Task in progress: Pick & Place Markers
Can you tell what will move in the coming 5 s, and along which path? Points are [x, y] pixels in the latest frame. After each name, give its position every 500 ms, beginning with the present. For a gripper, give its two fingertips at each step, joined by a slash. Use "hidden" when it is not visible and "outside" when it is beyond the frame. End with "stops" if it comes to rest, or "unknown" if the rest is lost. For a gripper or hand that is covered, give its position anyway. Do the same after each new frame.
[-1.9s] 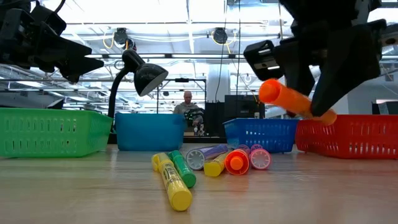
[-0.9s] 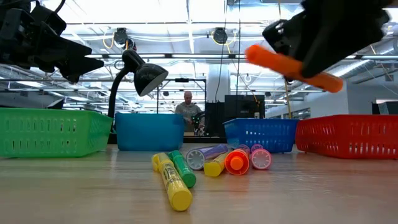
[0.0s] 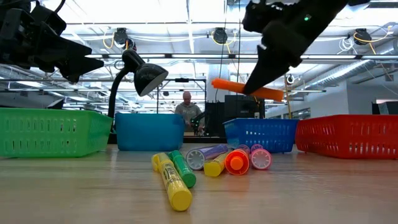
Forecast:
orange marker: [248, 90] [249, 92] [256, 85] [260, 87] [255, 95] hidden hidden hidden hidden hidden hidden
robot's right gripper: [250, 89]/[250, 89] [250, 93]/[252, 92] [261, 78]/[262, 80] [254, 80]/[256, 82] [253, 90]/[255, 91] [254, 91]/[257, 93] [252, 90]/[255, 91] [247, 69]/[246, 73] [264, 29]/[257, 37] outside [357, 41]/[334, 46]

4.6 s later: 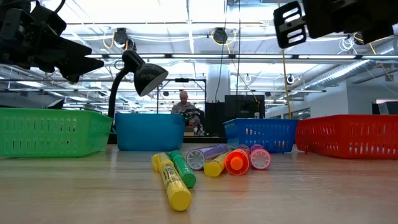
pink marker: [259, 157] [259, 157] [259, 157] [260, 157] [267, 158] [269, 158] [263, 157] [297, 157] [341, 156] [385, 156] hidden
orange marker with printed label: [238, 160] [238, 160] [238, 160] [238, 160] [232, 157] [227, 155] stops
long yellow marker: [172, 182] [172, 182] [172, 182] [172, 182] [179, 180] [183, 179] stops
blue-purple marker: [206, 156] [206, 156] [206, 156] [206, 156] [197, 155] [191, 155] stops
flat yellow highlighter: [218, 164] [218, 164] [218, 164] [218, 164] [224, 165] stops
robot's right gripper: outside [341, 44]/[321, 47] [293, 23]/[278, 26] [284, 109]/[254, 100] [278, 151]/[254, 142] [296, 143]/[268, 135] [259, 115]/[237, 105] [254, 122]/[236, 110] [277, 139]/[255, 127] [290, 107]/[268, 98] outside

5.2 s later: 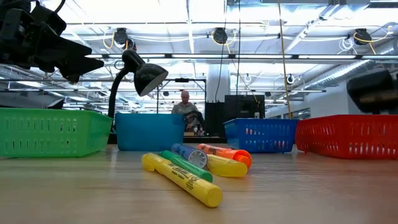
pink marker: hidden hidden hidden [382, 138] [316, 117] [250, 95] [236, 96] [257, 99] [254, 99] [245, 111] [251, 123]
robot's right gripper: outside outside outside [372, 137]/[357, 134] [269, 56]/[262, 55] [219, 64]/[218, 66] [229, 90]/[231, 91] [253, 89]/[255, 91] [249, 93]/[251, 95] stops

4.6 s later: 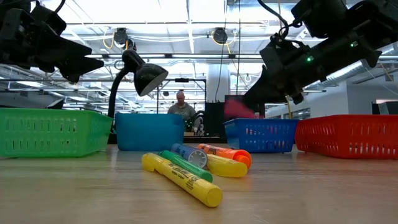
pink marker: [243, 114] [253, 125] [260, 134] stops
robot's right gripper: [247, 95]/[251, 97] [247, 95]/[251, 97] [247, 95]/[251, 97] [252, 83]/[248, 86] [286, 65]/[274, 69] [333, 53]/[314, 57] [323, 57]/[305, 62] [293, 69]/[281, 72] [287, 71]/[276, 73] [289, 84]/[278, 85] [282, 71]/[272, 72]

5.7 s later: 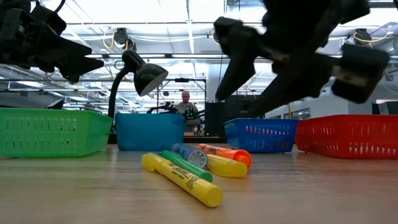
orange marker with printed label: [225, 155] [241, 156] [257, 158] [268, 159] [265, 158] stops
long yellow marker: [183, 179] [180, 180] [177, 180] [175, 180] [175, 180] [175, 180] [171, 180] stops
green marker: [186, 167] [184, 167] [182, 167] [180, 167] [180, 167] [180, 167] [177, 167] stops
flat yellow highlighter: [225, 166] [223, 166] [222, 166] [221, 166] [221, 166] [221, 166] [211, 166] stops
robot's right gripper: [255, 109]/[230, 96] [239, 150]/[218, 139] [279, 166]/[256, 157] [317, 170]/[290, 167] [286, 169]/[262, 164] [288, 178]/[270, 174] [285, 178]/[273, 175] stops

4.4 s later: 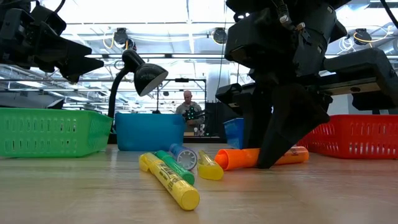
orange marker with printed label: [262, 157] [262, 157] [271, 144] [260, 115] [242, 90] [240, 76] [255, 79] [254, 88] [247, 100] stops
flat yellow highlighter: [210, 166] [210, 166] [214, 166] [218, 166] stops
robot's right gripper: [284, 178]/[274, 175] [284, 178]/[274, 175] [282, 159]/[272, 157] [268, 103]/[261, 105] [218, 80]/[217, 81] [233, 65]/[234, 66] [250, 72]/[252, 75] [250, 72]/[252, 75] [250, 72]/[252, 75] [250, 72]/[252, 76] [249, 68]/[251, 72]

